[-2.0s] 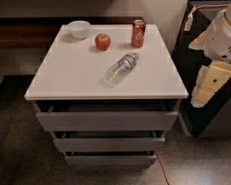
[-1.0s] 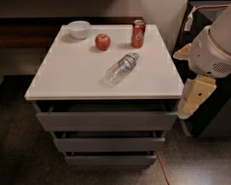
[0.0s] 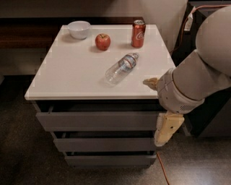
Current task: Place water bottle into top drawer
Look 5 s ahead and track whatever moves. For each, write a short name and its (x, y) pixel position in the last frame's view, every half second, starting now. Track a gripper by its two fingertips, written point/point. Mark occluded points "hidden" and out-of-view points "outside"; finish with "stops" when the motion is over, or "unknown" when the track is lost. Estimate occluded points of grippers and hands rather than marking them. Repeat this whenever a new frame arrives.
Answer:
gray drawer: (107, 116) (107, 116) (107, 116) (107, 116) (107, 116) (107, 116) (107, 116) (107, 116) (107, 117) (106, 121) (106, 122)
robot gripper: (144, 82)/(158, 145) (136, 94)/(150, 154) (128, 106)/(143, 163) (124, 107)/(136, 159) (123, 106)/(132, 154) (121, 106)/(130, 152) (122, 106)/(129, 149) (123, 110)/(127, 139) (123, 116)/(126, 125) (125, 121)/(126, 129) (125, 123)/(126, 132)

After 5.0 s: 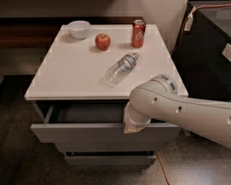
gray drawer: (106, 122) (106, 124) (106, 126) (106, 127) (106, 127) (106, 127) (106, 127) (106, 127) (106, 127) (106, 126) (106, 125)
robot gripper: (125, 123)/(126, 132) (125, 127)/(126, 135) (125, 130)/(126, 139) (124, 130)/(127, 144) (123, 122)/(130, 153) (121, 113)/(134, 162) (118, 108)/(131, 159) (116, 110)/(127, 158) (113, 112)/(123, 158) (112, 119)/(119, 152) (112, 126)/(115, 146)

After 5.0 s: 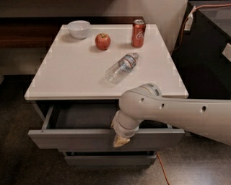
robot gripper: (112, 126)/(115, 146) (111, 128)/(114, 146) (111, 130)/(113, 146) (111, 130)/(113, 146) (111, 130)/(113, 147) (111, 130)/(113, 147) (110, 130)/(113, 147) (109, 135)/(116, 159) (105, 145)/(119, 175) (102, 150)/(122, 184) (101, 147)/(122, 184)

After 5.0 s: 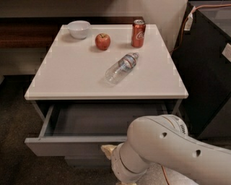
gray drawer: (106, 129) (106, 129) (106, 129) (106, 129) (106, 129) (106, 129) (105, 132) (105, 135) (105, 138) (105, 141) (105, 143)
robot gripper: (101, 147)/(122, 184) (104, 139)/(124, 184) (107, 134)/(125, 183) (110, 131)/(126, 181) (112, 131)/(127, 181) (112, 133)/(127, 182) (112, 137)/(123, 181) (112, 146)/(120, 178) (112, 154)/(116, 174) (112, 159)/(116, 179) (111, 164)/(117, 183)

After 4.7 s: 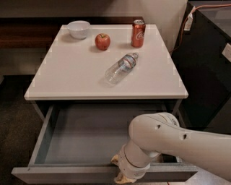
robot gripper: (112, 161)/(115, 181) (111, 166)/(118, 184) (109, 159)/(126, 184) (109, 150)/(129, 184) (110, 139)/(131, 183) (110, 129)/(133, 180) (110, 119)/(134, 177) (111, 105)/(138, 160) (110, 93)/(140, 147) (108, 83)/(142, 135) (108, 78)/(144, 129)

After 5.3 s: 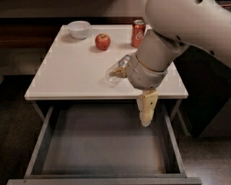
clear plastic water bottle: (121, 69) (121, 69) (121, 69) (121, 69) (121, 69) (121, 69) (121, 69) (120, 68) (114, 68) (107, 74) (97, 89)
robot gripper: (109, 75)/(145, 125) (110, 67)/(147, 115) (113, 59)/(149, 100) (116, 54)/(150, 89) (117, 51)/(149, 83) (116, 50)/(146, 79) (115, 49)/(143, 74) (117, 58)/(131, 72) (114, 62)/(125, 72) (108, 67)/(119, 78) (99, 81)/(110, 91)

